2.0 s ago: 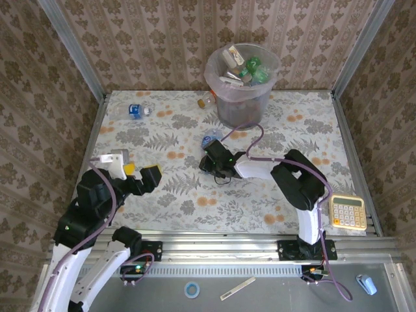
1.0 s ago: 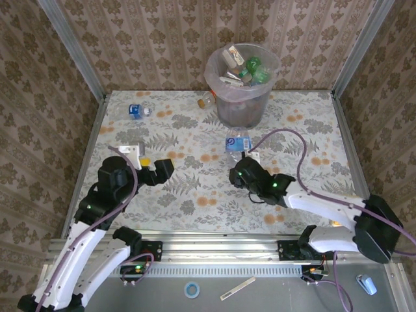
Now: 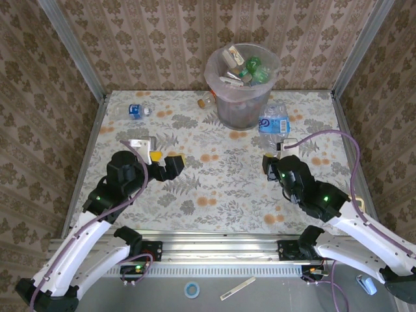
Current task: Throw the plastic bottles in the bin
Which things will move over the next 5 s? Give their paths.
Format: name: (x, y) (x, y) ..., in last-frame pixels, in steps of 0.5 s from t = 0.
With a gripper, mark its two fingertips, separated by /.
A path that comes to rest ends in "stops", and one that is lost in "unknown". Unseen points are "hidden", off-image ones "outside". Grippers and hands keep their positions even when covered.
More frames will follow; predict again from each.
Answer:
large clear bottle with blue and pink label: (274, 129) (267, 117) (259, 105) (259, 92) (260, 78) (261, 64) (267, 52) (265, 63) stops
robot's left gripper: (161, 154)/(181, 155) (155, 148)/(176, 152) (144, 141)/(169, 150) (145, 137)/(171, 147) (144, 138)/(170, 149) (144, 139)/(170, 149) (147, 142)/(172, 151) (149, 141)/(173, 150) (163, 125)/(185, 129) (169, 114)/(189, 114) (180, 106)/(197, 108)
robot's right gripper: (269, 155)/(278, 154) (273, 138)/(282, 138) (257, 132)/(265, 130) (257, 129)/(265, 128) (258, 138)/(266, 137) (256, 95)/(264, 94) (244, 74)/(264, 76) (254, 91)/(276, 91) (263, 110)/(285, 112) (265, 134)/(286, 136) (265, 155)/(284, 155)

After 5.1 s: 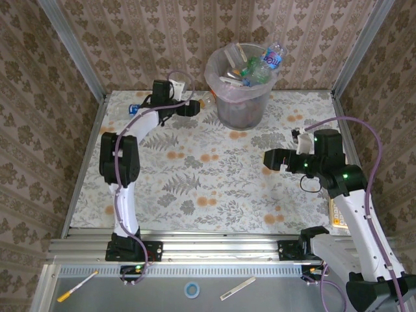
robot's left gripper: (181, 104)/(199, 105) (191, 102)/(206, 101) (194, 102)/(208, 99) (198, 104)/(212, 102) (198, 106)/(211, 104) (195, 103)/(210, 100) (203, 102)/(214, 99) (204, 105)/(214, 103) (205, 107)/(216, 105) (205, 110)/(213, 108) (204, 111)/(209, 110)
robot's right gripper: (265, 156)/(285, 157) (265, 159)/(284, 161) (264, 161)/(283, 162) (264, 162)/(283, 164) stops

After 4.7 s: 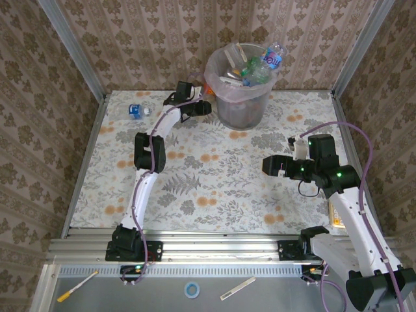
clear bottle with orange label: (208, 94) (205, 96) (198, 103) (188, 110) (194, 122) (210, 100) (225, 79) (246, 69) (229, 75) stops
robot's left gripper: (206, 110)/(211, 109) (203, 113)/(207, 112) (195, 122)/(200, 121) (186, 132)/(192, 132) (189, 144)/(195, 147) (197, 148)/(203, 151) (205, 138)/(210, 141) (223, 62)/(240, 69) (188, 73)/(209, 80) (153, 102)/(176, 102) (130, 115)/(152, 108)

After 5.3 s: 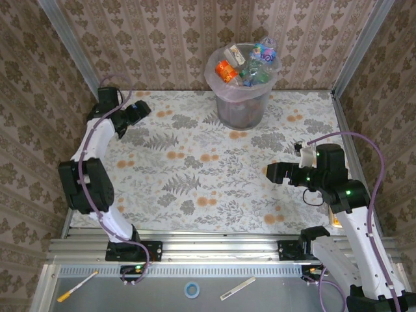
small clear bottle with blue label: hidden (130, 112) (130, 112) (130, 112) (130, 112) (128, 112) (127, 112) (130, 112) (134, 106) (155, 88) (185, 91)
robot's left gripper: (129, 125)/(146, 111) (129, 123)/(139, 104) (129, 121)/(137, 102) (131, 125)/(138, 107) (131, 124)/(136, 106) (131, 127)/(135, 109) (132, 127)/(135, 116) (133, 134)/(138, 122) (139, 118)/(146, 108) (159, 101)/(169, 96) (181, 99)/(192, 99)

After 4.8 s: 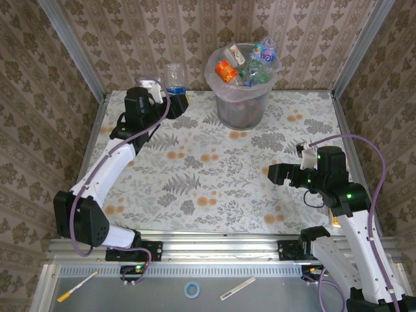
small clear bottle with blue label: (176, 85) (198, 99) (206, 97) (228, 69) (254, 74) stops
robot's left gripper: (174, 99)/(185, 97) (195, 109)/(205, 112) (201, 111)/(212, 115) (226, 61)/(237, 65) (214, 63)/(233, 65) (166, 64)/(188, 66) (145, 90)/(169, 90) (124, 123)/(148, 120) (113, 146)/(136, 139) (120, 158)/(142, 153) (126, 151)/(147, 150)
robot's right gripper: (270, 169)/(290, 169) (270, 169)/(290, 169) (270, 169)/(290, 169) (270, 169)/(290, 169) (270, 169)/(290, 169) (270, 169)/(290, 169) (270, 169)/(290, 169) (270, 169)/(290, 169) (275, 157)/(298, 160) (293, 148)/(318, 152) (289, 149)/(313, 151)

